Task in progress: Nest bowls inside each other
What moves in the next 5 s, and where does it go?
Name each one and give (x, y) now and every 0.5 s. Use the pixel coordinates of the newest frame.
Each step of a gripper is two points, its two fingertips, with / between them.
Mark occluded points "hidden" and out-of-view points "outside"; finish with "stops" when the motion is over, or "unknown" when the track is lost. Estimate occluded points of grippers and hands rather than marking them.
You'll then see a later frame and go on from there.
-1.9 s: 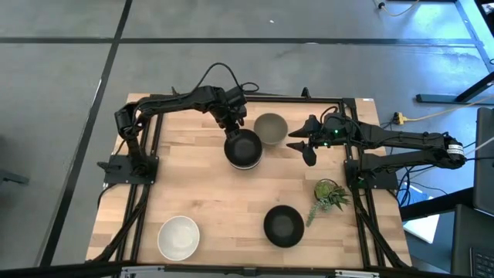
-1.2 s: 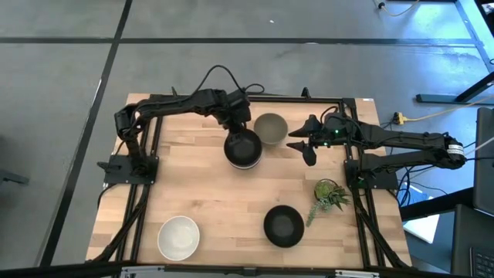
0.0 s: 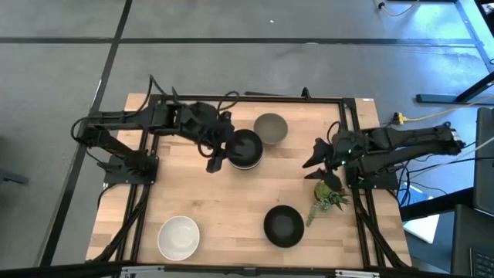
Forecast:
black bowl: (284, 226) (284, 226) (284, 226) (284, 226) (283, 229) (283, 229) (283, 229) (286, 229) (281, 221) (262, 190) (255, 153)
robot's left gripper: (244, 145)/(242, 155) (225, 144)/(225, 153) (214, 154)/(214, 162) (213, 160)/(212, 169) stops
robot's right gripper: (305, 179)/(303, 169) (300, 195)/(300, 184) (287, 211)/(288, 201) (284, 216)/(286, 206) (280, 217)/(282, 206) (287, 212)/(289, 202) (290, 218)/(292, 208) (290, 211)/(290, 211) (285, 203)/(285, 203) (266, 171)/(266, 171) (260, 137)/(261, 136)

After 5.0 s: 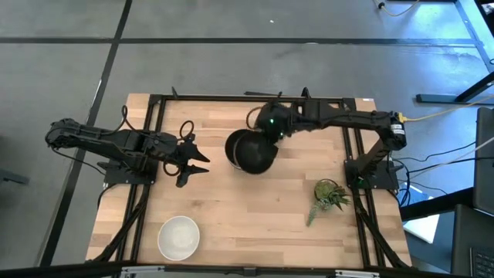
robot's left gripper: (210, 162)/(209, 170) (210, 161)/(209, 170) (210, 159)/(210, 167) (210, 156)/(210, 164) stops
robot's right gripper: (260, 137)/(261, 136) (256, 131)/(256, 131) (256, 133)/(256, 132) (255, 137)/(256, 133) (250, 131)/(251, 123) (269, 119)/(270, 109) (278, 135)/(280, 127) (279, 143)/(281, 129) (280, 144)/(280, 130) (278, 154)/(277, 139) (276, 148)/(275, 138)

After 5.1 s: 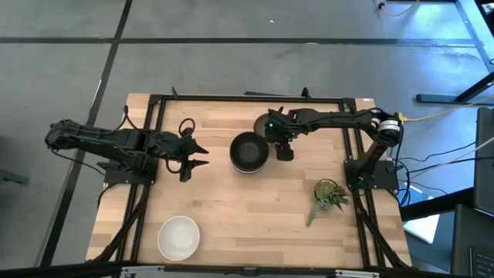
gray bowl: (271, 129) (272, 129) (274, 129) (275, 126) (274, 110) (269, 112) (258, 137) (250, 151) stops
robot's right gripper: (276, 148)/(275, 139) (275, 147)/(275, 142) (275, 146)/(275, 144) (276, 144)/(276, 144) (277, 132)/(277, 132) (272, 124)/(272, 124) (262, 159)/(262, 159) (253, 168)/(253, 168) (250, 174)/(250, 169) (250, 155)/(250, 146) (276, 153)/(277, 144)

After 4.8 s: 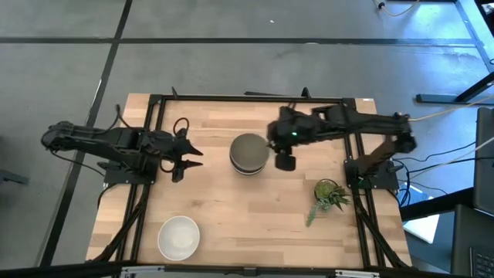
robot's left gripper: (203, 155)/(202, 164) (199, 153)/(199, 162) (196, 156)/(196, 164) (189, 175)/(187, 182) (187, 188)/(184, 196) (181, 199)/(177, 208) (180, 213)/(177, 222) (183, 212)/(181, 221) (188, 216)/(187, 225) stops
robot's right gripper: (267, 148)/(267, 139) (284, 163)/(284, 155) (287, 166)/(287, 159) (287, 161)/(287, 154) (286, 157)/(287, 150) stops

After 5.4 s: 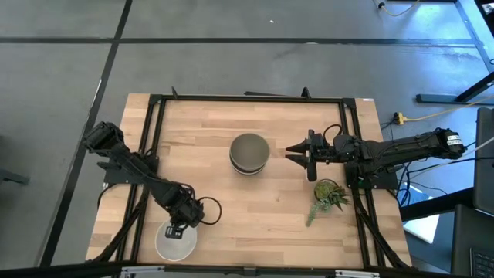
white bowl: (176, 239) (197, 208) (218, 177) (238, 148) (243, 146) stops
robot's left gripper: (184, 220)/(184, 220) (195, 207)/(195, 207) (218, 169)/(218, 169) (237, 132)/(237, 132) (242, 134)/(242, 134) (239, 133)/(239, 133) (240, 136)/(240, 136) (238, 135)/(239, 138) (248, 125)/(250, 132) (243, 98)/(241, 108) (213, 109)/(211, 120)
robot's right gripper: (285, 156)/(286, 150) (285, 156)/(286, 150) (285, 156)/(286, 150) (286, 157)/(286, 151) (286, 159)/(286, 152) (286, 160)/(286, 153) (286, 160)/(286, 153) (286, 160)/(286, 154) (286, 160)/(286, 154) (295, 161)/(293, 154) (305, 147)/(305, 139)

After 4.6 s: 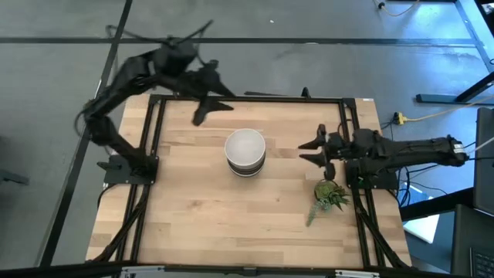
robot's left gripper: (235, 97)/(233, 107) (209, 114)/(207, 124) (198, 129)/(198, 138) stops
robot's right gripper: (298, 156)/(297, 149) (304, 147)/(304, 139) (303, 139)/(304, 132) stops

